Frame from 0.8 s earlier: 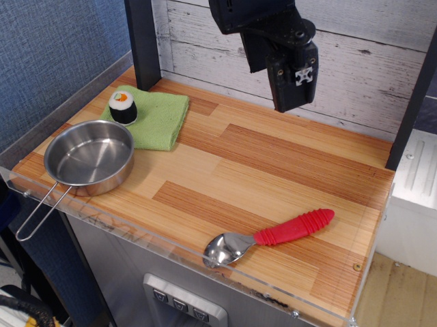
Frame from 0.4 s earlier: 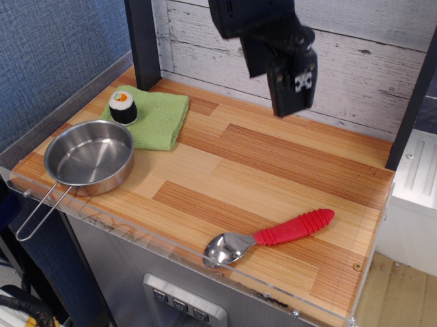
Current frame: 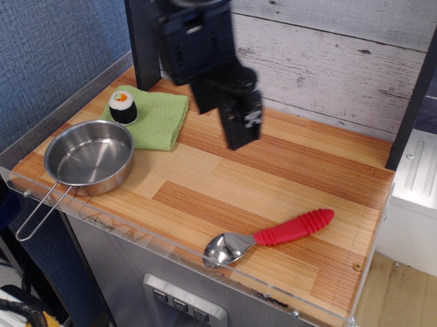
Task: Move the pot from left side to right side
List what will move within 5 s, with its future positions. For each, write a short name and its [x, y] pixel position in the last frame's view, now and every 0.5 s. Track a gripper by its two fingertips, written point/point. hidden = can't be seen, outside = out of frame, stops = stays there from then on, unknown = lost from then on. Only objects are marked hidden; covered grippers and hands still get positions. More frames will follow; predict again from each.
steel pot with wire handle: [88, 160] [88, 160] [88, 160] [88, 160] [88, 160] [88, 160] [86, 163] [82, 168] [79, 156] [110, 103] [197, 97]
black robot gripper: [206, 111]/[238, 147] [152, 125]/[195, 149] [109, 143]/[152, 164] [85, 159]/[126, 178] [75, 166]/[114, 185] [78, 173]/[116, 193] [91, 183]/[120, 200] [106, 186]/[116, 194] [101, 170]/[111, 177] [134, 119]/[144, 126] [217, 116]/[226, 123]

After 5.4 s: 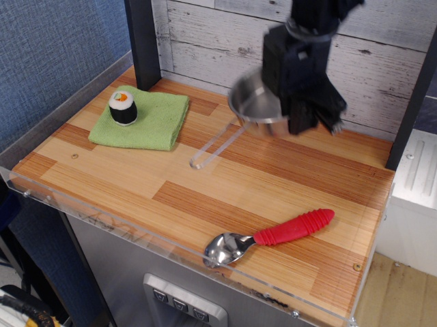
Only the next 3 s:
steel pot with wire handle: [272, 104] [299, 149] [302, 158] stops
black robot gripper: [288, 126]/[296, 134] [307, 172]/[313, 181] [308, 187]/[313, 196] [296, 176]/[311, 203] [289, 149]/[311, 189] [287, 101]/[314, 145] [290, 74]/[320, 124]

